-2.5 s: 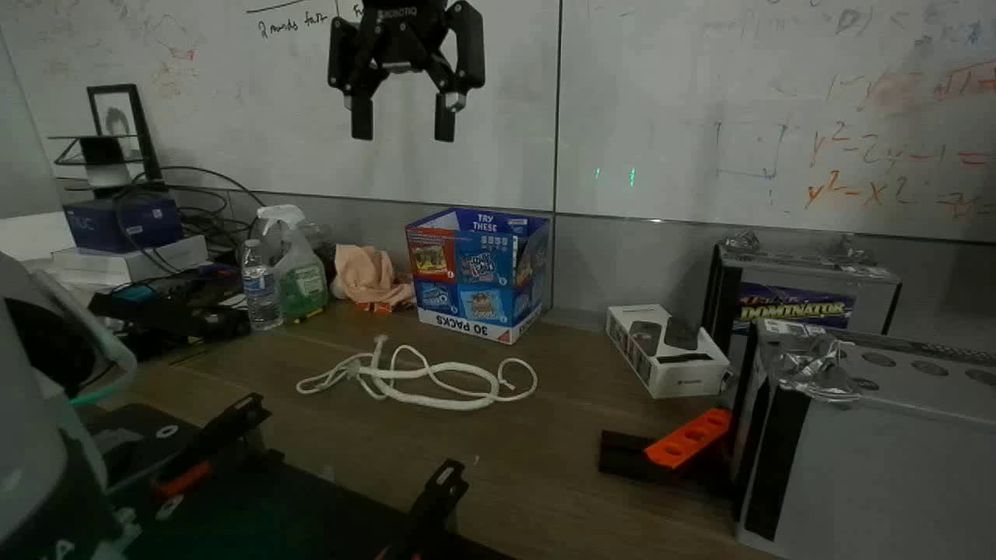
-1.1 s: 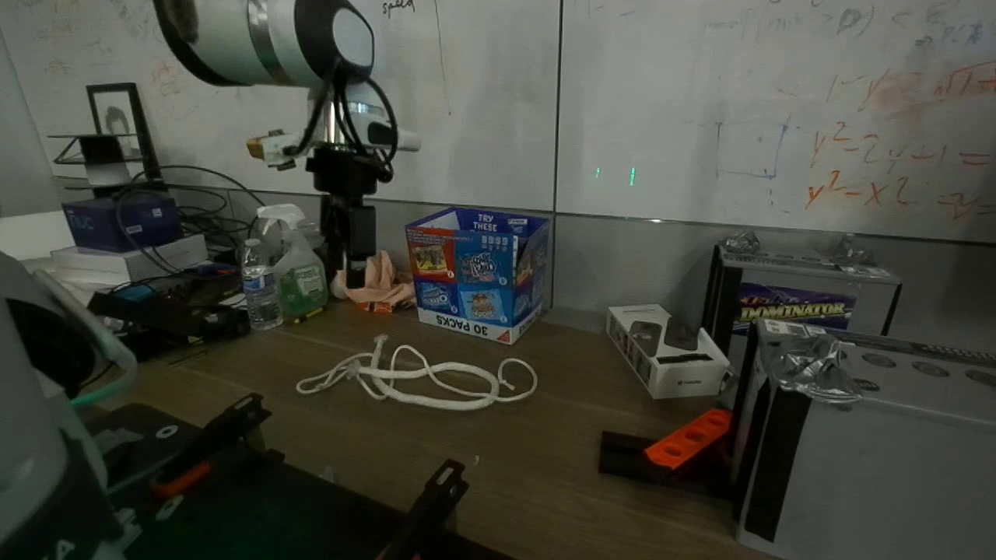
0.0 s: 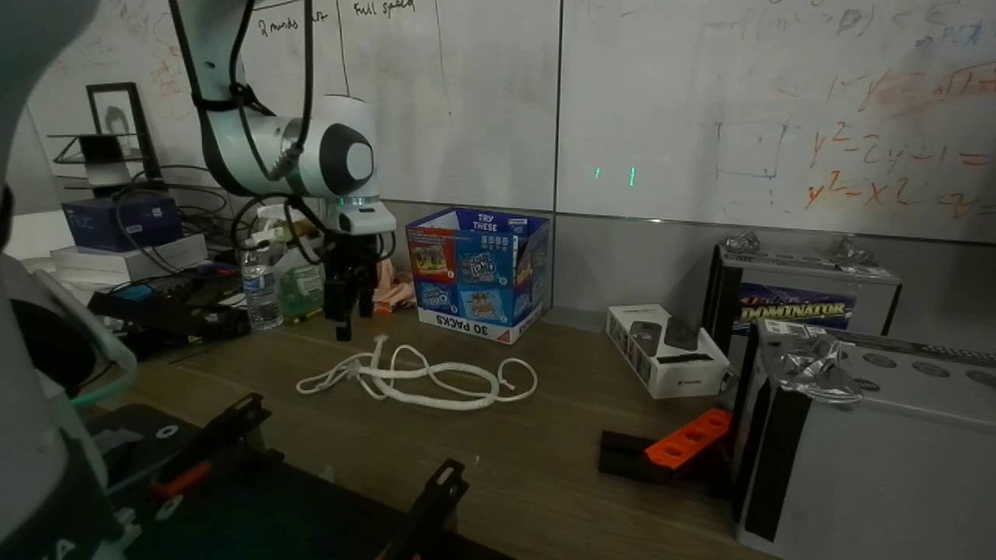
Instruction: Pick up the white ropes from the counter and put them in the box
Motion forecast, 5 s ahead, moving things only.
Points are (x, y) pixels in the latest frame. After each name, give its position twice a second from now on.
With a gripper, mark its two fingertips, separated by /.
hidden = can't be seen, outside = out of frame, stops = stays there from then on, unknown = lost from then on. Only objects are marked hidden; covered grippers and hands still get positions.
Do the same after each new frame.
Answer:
gripper: (346, 339)/(365, 318) (357, 360)/(382, 337) (362, 378)/(387, 353) (359, 384)/(386, 359) (358, 392)/(387, 368) (358, 397)/(387, 372) (355, 396)/(387, 373) (352, 394)/(385, 371) (356, 393)/(389, 369) (368, 391)/(390, 374) (377, 381)/(381, 378)

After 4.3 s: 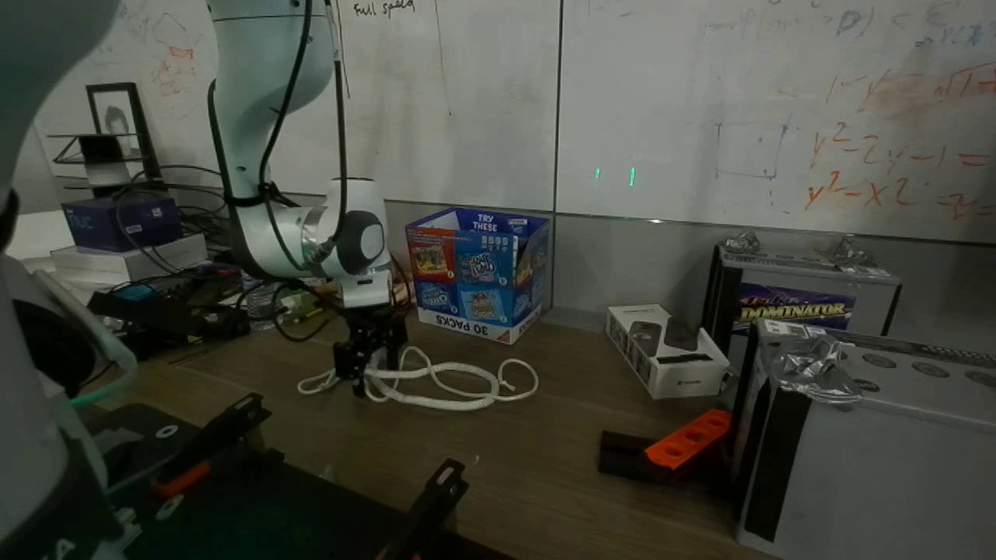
thick white rope: (428, 389) (429, 378) (430, 367) (463, 296) (472, 223) (468, 163) (467, 124) (475, 129) (486, 158) (488, 211) (490, 264)
thin white rope: (420, 373) (425, 369) (430, 366) (449, 326) (459, 277) (455, 220) (444, 174) (450, 179) (463, 207) (471, 242) (479, 277)
gripper: (361, 394)/(392, 371) (373, 387)/(385, 378) (386, 366)/(388, 363) (429, 274)/(430, 273) (462, 158)/(462, 158) (450, 57)/(450, 57) (448, 12)/(447, 12) (468, 20)/(467, 20) (485, 56)/(484, 56) (488, 119)/(487, 119) (460, 190)/(459, 190)

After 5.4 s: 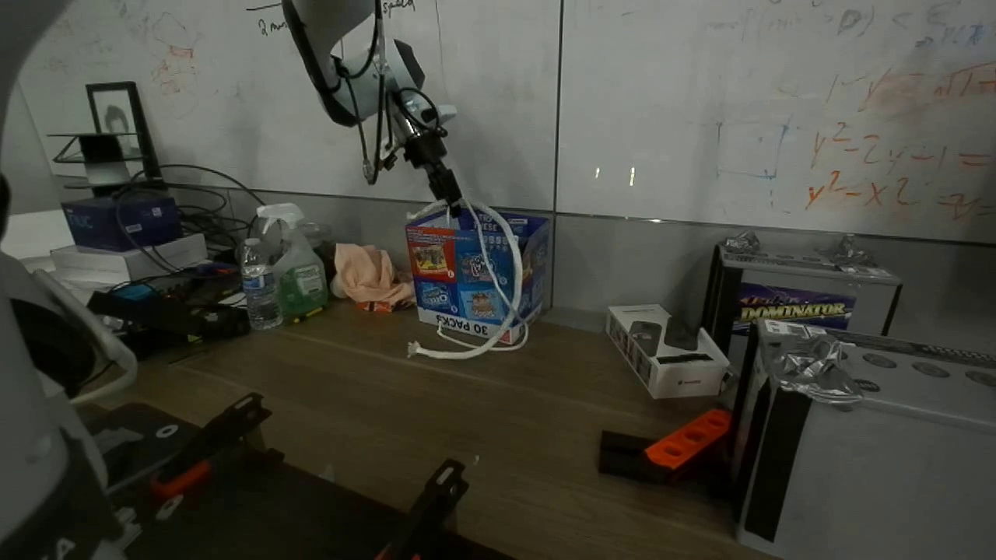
thick white rope: (495, 277) (495, 287) (492, 300) stops
gripper: (461, 218)/(460, 219) (472, 222)/(469, 223) (477, 217)/(468, 221) (479, 206)/(469, 210) (484, 142)/(469, 150) (468, 136)/(443, 140) (466, 195)/(433, 192) (469, 272)/(430, 261) (447, 334)/(409, 315) (444, 347)/(412, 327) (466, 340)/(431, 323)

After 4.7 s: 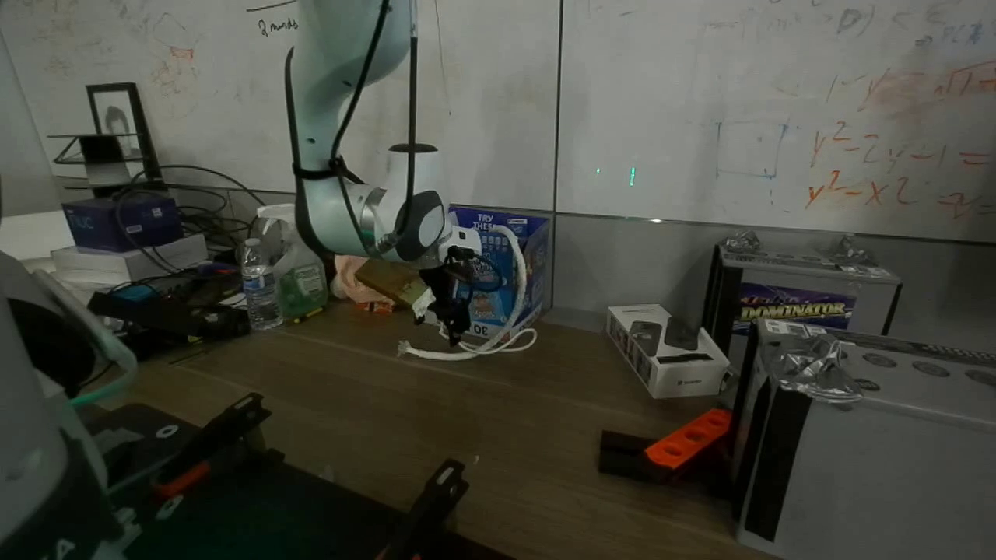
thick white rope: (495, 299) (495, 299) (495, 299) (495, 299) (495, 299) (496, 299) (499, 299) (500, 299) (484, 300) (460, 267) (456, 212)
thin white rope: (472, 302) (473, 302) (475, 302) (478, 302) (485, 302) (488, 302) (494, 300) (497, 300) (491, 298) (464, 285) (451, 254)
gripper: (453, 343)/(420, 324) (472, 340)/(437, 325) (485, 338)/(448, 326) (501, 339)/(463, 329) (507, 349)/(469, 337) (507, 351)/(471, 337) (513, 348)/(477, 333) (508, 349)/(491, 342) (493, 343)/(489, 342) (459, 290)/(456, 288) (440, 211)/(437, 210)

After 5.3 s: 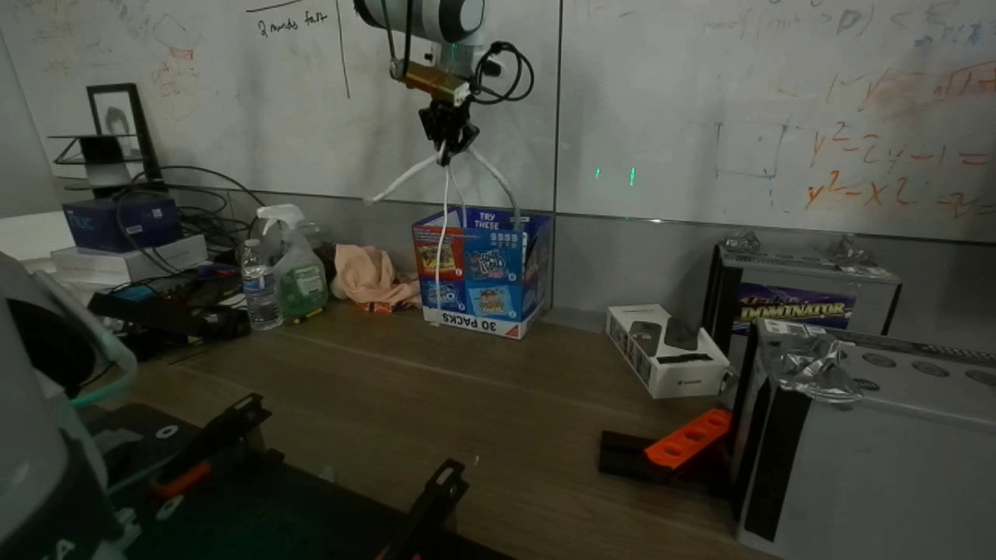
thick white rope: (461, 171) (471, 135) (492, 106) (499, 89) (508, 99) (515, 116) (506, 134) (489, 145) (485, 150) (496, 159) (499, 174)
thin white rope: (450, 227) (456, 195) (472, 163) (486, 138) (493, 146) (496, 163) (493, 180) (485, 189) (480, 193) (486, 199) (491, 209)
gripper: (446, 166)/(443, 165) (459, 118)/(457, 117) (475, 68)/(472, 67) (478, 35)/(476, 34) (489, 50)/(487, 50) (494, 73)/(491, 73) (487, 100)/(484, 100) (467, 116)/(464, 116) (458, 121)/(456, 122) (473, 130)/(471, 131) (478, 146)/(476, 147)

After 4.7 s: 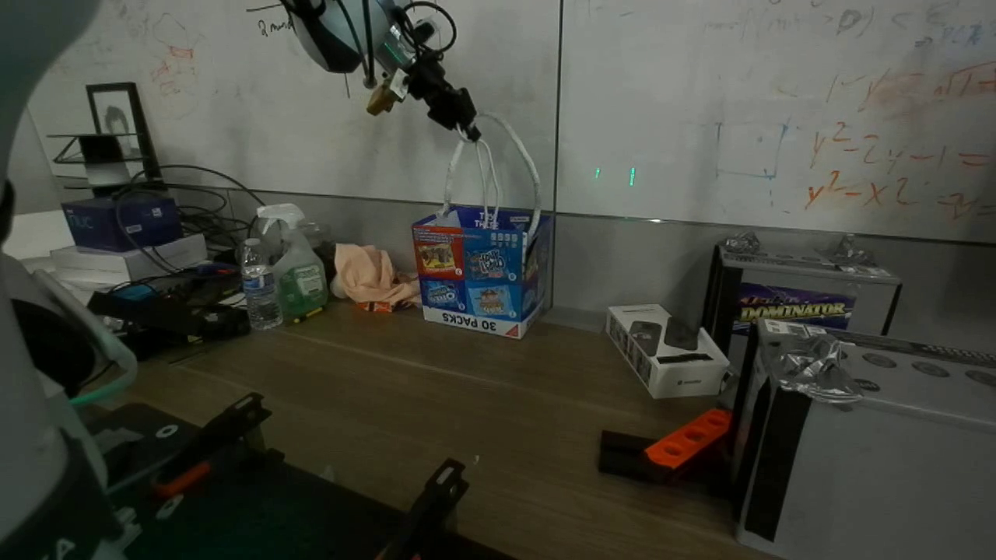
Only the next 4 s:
thick white rope: (501, 166) (498, 180) (490, 193) hidden hidden hidden hidden hidden hidden
gripper: (478, 137)/(476, 138) (476, 153)/(473, 154) (469, 168)/(467, 168) (470, 173)/(459, 177) (484, 158)/(454, 171) (523, 129)/(475, 141) (595, 81)/(527, 91) (580, 52)/(492, 61) (501, 63)/(412, 69)

